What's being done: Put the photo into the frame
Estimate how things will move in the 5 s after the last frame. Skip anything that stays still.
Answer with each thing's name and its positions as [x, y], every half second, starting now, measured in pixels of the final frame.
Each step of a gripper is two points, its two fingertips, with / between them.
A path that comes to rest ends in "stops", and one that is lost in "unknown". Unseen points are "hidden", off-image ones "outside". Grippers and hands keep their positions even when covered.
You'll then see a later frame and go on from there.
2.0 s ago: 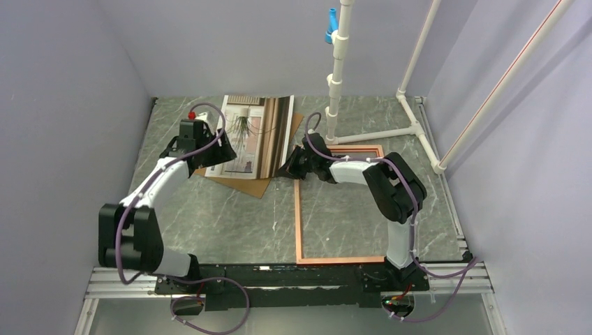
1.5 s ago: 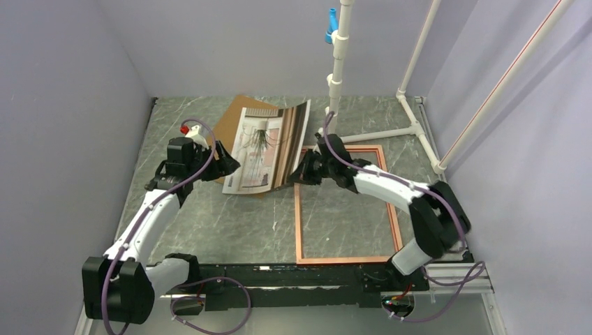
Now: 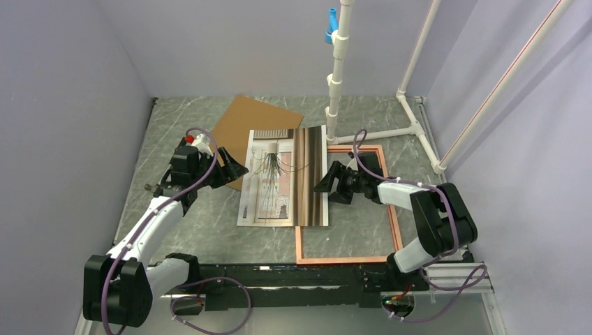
printed photo sheet: [284, 177] [283, 176] [293, 172] [325, 160] [351, 157] [341, 173] [328, 187] [316, 198] [314, 201] stops
robot's left gripper: [233, 176]/[247, 170] [232, 177]/[247, 171] [232, 177]/[247, 171] [232, 178]/[247, 171] [233, 178]/[248, 172] [234, 179]/[249, 173] [236, 179]/[251, 173] [237, 177]/[252, 170] [243, 182]/[257, 174] [255, 194]/[266, 187] [270, 200]/[279, 195]
robot's right gripper: [314, 189]/[327, 197] [313, 186]/[315, 187] [316, 176]/[316, 176] [348, 156]/[348, 156] [369, 157]/[369, 157] [338, 179]/[338, 179] [303, 188]/[304, 187] [286, 191]/[289, 191] [276, 199]/[300, 195] [300, 189]/[321, 192] [308, 190]/[329, 194]

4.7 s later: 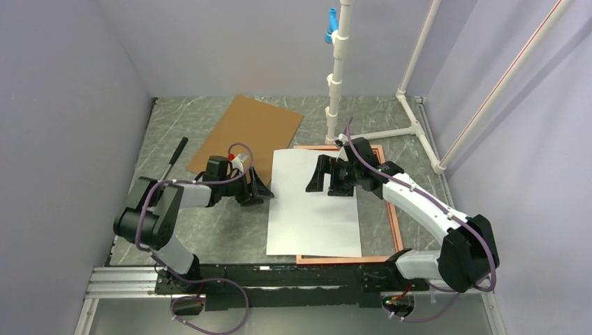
printed photo sheet: [314, 203] [314, 203] [324, 203] [331, 203] [339, 202] [346, 202] stops
robot's left gripper: [263, 201]/[273, 195] [274, 199]/[281, 195] [282, 197]/[286, 195] [287, 199]/[288, 198] [298, 197]/[298, 197] [305, 198]/[305, 198] [310, 197]/[310, 197] [300, 196]/[312, 194] [276, 184]/[296, 185] [252, 181]/[276, 184] [227, 161]/[246, 158]
robot's right gripper: [307, 189]/[328, 193] [309, 190]/[330, 194] [312, 187]/[332, 191] [314, 185]/[335, 189] [318, 186]/[339, 189] [320, 184]/[341, 188] [321, 184]/[342, 188] [321, 184]/[341, 188] [320, 185]/[340, 188] [301, 185]/[322, 189] [269, 182]/[290, 184]

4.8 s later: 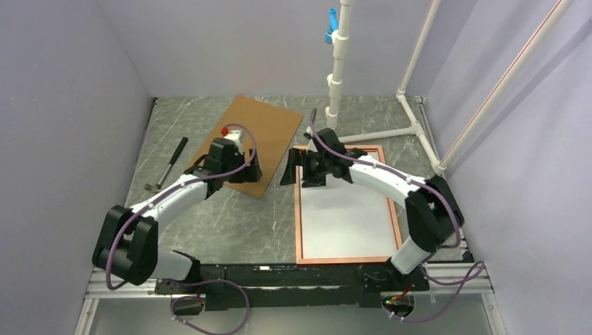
brown backing board: [246, 145] [246, 145] [246, 145] [247, 146] [247, 147] [247, 150] [252, 170] [254, 182] stops
robot's left gripper: [239, 174]/[261, 173] [199, 154]/[212, 142] [169, 152]/[187, 136] [180, 165]/[198, 150] [189, 159]/[208, 148] [199, 169]/[220, 162] [207, 202]/[229, 194] [205, 215]/[229, 206] [202, 201]/[226, 191] [204, 201]/[226, 191] [209, 199]/[229, 189]
robot's right gripper: [281, 183]/[302, 185] [259, 181]/[280, 183] [258, 183]/[279, 185] [257, 181]/[279, 185] [256, 181]/[277, 185] [257, 182]/[278, 187] [270, 200]/[293, 203] [272, 216]/[297, 215] [275, 198]/[299, 200] stops

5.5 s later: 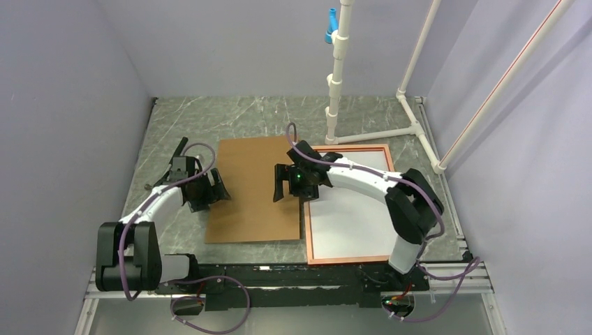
brown backing board: [255, 189] [264, 201] [264, 201] [264, 201] [275, 199] [281, 200] [281, 197] [280, 193] [293, 174] [300, 171] [301, 174]
robot's left gripper: [211, 206]/[230, 197] [226, 213]/[245, 205] [215, 212]/[237, 204] [209, 207]/[230, 198] [229, 203]/[246, 195] [235, 205]/[251, 198] [235, 207]/[251, 199] [237, 208]/[252, 201] [234, 214]/[251, 206] [227, 176]/[247, 169] [236, 154]/[254, 146]
robot's right gripper: [274, 200]/[298, 201] [284, 217]/[308, 218] [304, 210]/[327, 214] [297, 203]/[318, 210] [298, 198]/[318, 206] [303, 199]/[321, 207] [304, 197]/[320, 206] [301, 189]/[307, 192] [310, 170]/[310, 170] [313, 161]/[314, 161] [308, 165]/[309, 165]

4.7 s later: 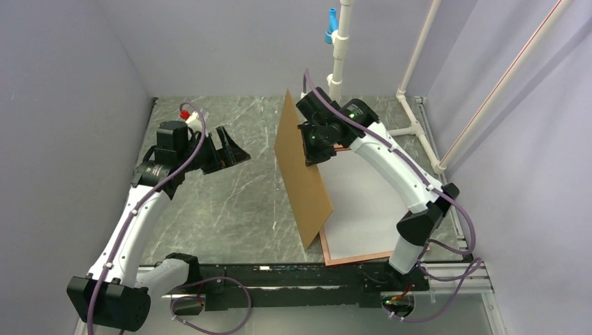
printed photo sheet: [364, 201] [364, 201] [364, 201] [364, 201] [364, 201] [364, 201] [364, 201] [349, 204] [331, 204] stops
brown backing board: [302, 173] [300, 176] [293, 177] [277, 182] [273, 185] [252, 172] [230, 156] [228, 156] [225, 158] [220, 156] [252, 156]
wooden picture frame: [364, 201] [364, 201] [364, 201] [364, 201] [364, 201] [364, 201] [364, 201] [348, 204] [331, 204] stops
robot's left gripper: [230, 163]/[249, 156] [241, 155]/[259, 147] [244, 156]/[260, 147] [247, 159]/[262, 151] [252, 168]/[253, 167] [234, 162]/[234, 162] [210, 150]/[210, 150] [210, 151]/[210, 151] [207, 153]/[207, 153] [201, 152]/[201, 152] [228, 151]/[228, 151]
robot's right gripper: [309, 163]/[309, 163] [295, 169]/[306, 166] [268, 172]/[294, 166] [266, 170]/[290, 166] [294, 166]/[316, 167] [304, 192]/[326, 195] [305, 203]/[320, 204] [289, 206]/[304, 206] [270, 203]/[286, 203] [272, 193]/[291, 194] [308, 168]/[324, 172]

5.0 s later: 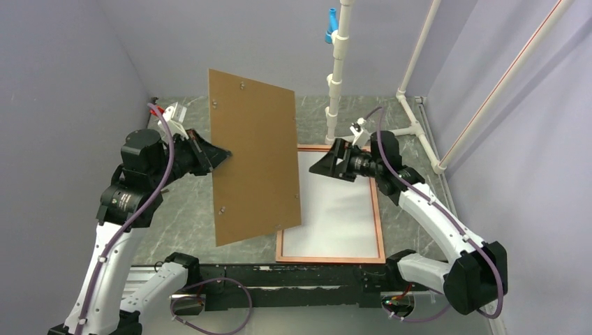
printed photo sheet: [328, 204] [328, 204] [328, 204] [328, 204] [328, 204] [328, 204] [328, 204] [328, 204] [328, 204] [322, 203] [309, 203]
brown backing board: [255, 156] [274, 155] [276, 154] [279, 154] [281, 155] [292, 158] [309, 162] [328, 179] [340, 189] [337, 193] [330, 195]
wooden picture frame: [328, 204] [328, 204] [328, 204] [328, 204] [328, 204] [328, 204] [328, 204] [328, 204] [328, 204] [322, 203] [309, 203]
robot's left gripper: [230, 151]/[230, 151] [239, 151]/[239, 151] [238, 152]/[238, 152] [238, 152]/[238, 152] [239, 153]/[239, 153] [232, 159]/[243, 156] [216, 166]/[235, 160] [246, 188]/[264, 183] [270, 202]/[286, 201] [279, 201]/[279, 201] [257, 201]/[258, 201]
robot's right gripper: [311, 168]/[326, 172] [318, 166]/[323, 168] [322, 162]/[320, 163] [325, 159]/[322, 160] [324, 161]/[324, 161] [324, 161]/[324, 161] [340, 163]/[341, 163] [356, 180]/[357, 180] [364, 188]/[365, 188] [360, 192]/[361, 192] [352, 190]/[353, 190]

